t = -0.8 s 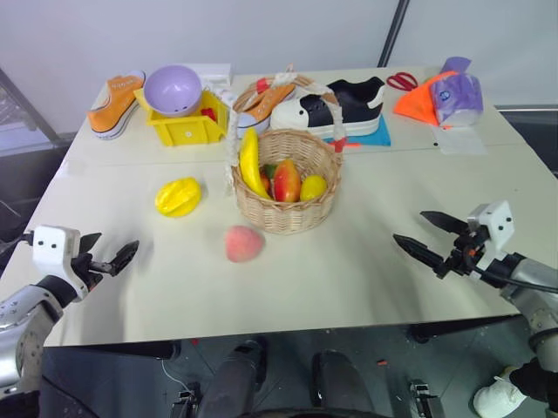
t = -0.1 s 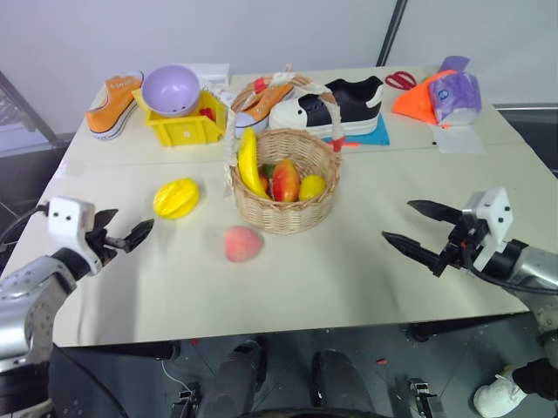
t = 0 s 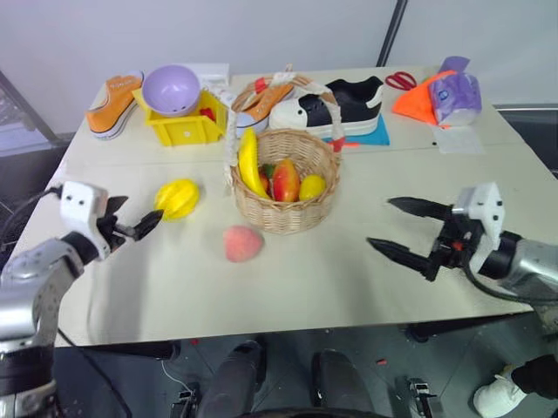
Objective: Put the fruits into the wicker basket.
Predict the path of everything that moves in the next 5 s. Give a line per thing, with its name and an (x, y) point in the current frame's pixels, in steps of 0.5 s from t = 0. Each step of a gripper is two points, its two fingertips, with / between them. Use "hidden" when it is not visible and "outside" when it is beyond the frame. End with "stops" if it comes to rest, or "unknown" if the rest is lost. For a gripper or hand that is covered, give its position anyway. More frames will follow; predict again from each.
yellow star fruit: (177, 198) (182, 192) (216, 179) (251, 166) (269, 171) (278, 189) (278, 189) (281, 189) (282, 189) (282, 189) (278, 179)
pink peach: (244, 243) (244, 243) (244, 243) (244, 243) (244, 243) (244, 243) (244, 243) (260, 176) (275, 149) (271, 154) (267, 152)
yellow banana: (249, 164) (249, 164) (249, 164) (249, 164) (250, 163) (252, 161) (252, 161) (252, 161) (252, 161) (252, 161) (253, 152)
red-orange mango: (286, 182) (286, 182) (286, 182) (286, 182) (286, 180) (286, 178) (286, 178) (289, 178) (290, 176) (290, 173) (290, 170)
left gripper: (128, 197)/(164, 210) (172, 178)/(200, 197) (206, 166)/(232, 191) (239, 154)/(264, 184) (240, 171)/(262, 205) (219, 207)/(237, 244) (238, 229)/(255, 254) (251, 156)/(272, 183) (268, 126)/(295, 156) (250, 148)/(275, 181) (237, 163)/(260, 198)
right gripper: (387, 200)/(365, 239) (329, 218)/(316, 268) (332, 210)/(318, 259) (336, 202)/(321, 250) (333, 200)/(317, 249) (325, 202)/(310, 253) (319, 201)/(306, 252) (324, 199)/(309, 249) (331, 192)/(312, 238) (345, 154)/(317, 185) (340, 134)/(326, 142)

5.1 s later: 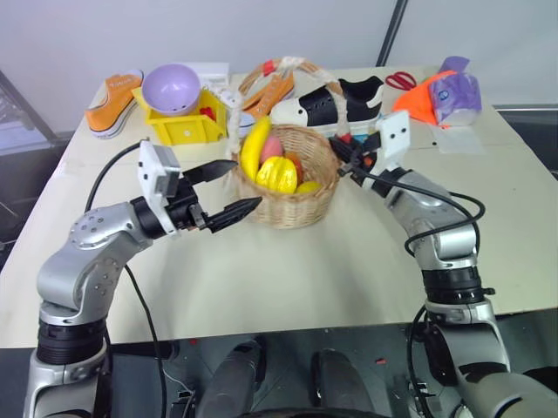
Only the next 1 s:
yellow star fruit: (276, 176) (413, 149) (438, 169)
pink peach: (268, 151) (422, 119) (445, 143)
wicker basket: (285, 165) (437, 135) (456, 155)
yellow banana: (253, 149) (411, 111) (438, 132)
red-orange mango: (290, 170) (445, 142) (469, 165)
yellow lemon: (308, 192) (440, 168) (462, 185)
left gripper: (238, 163)/(262, 199) (266, 156)/(291, 191) (245, 160)/(271, 191)
right gripper: (336, 135)/(328, 138) (497, 123)/(490, 126) (523, 155)/(501, 163)

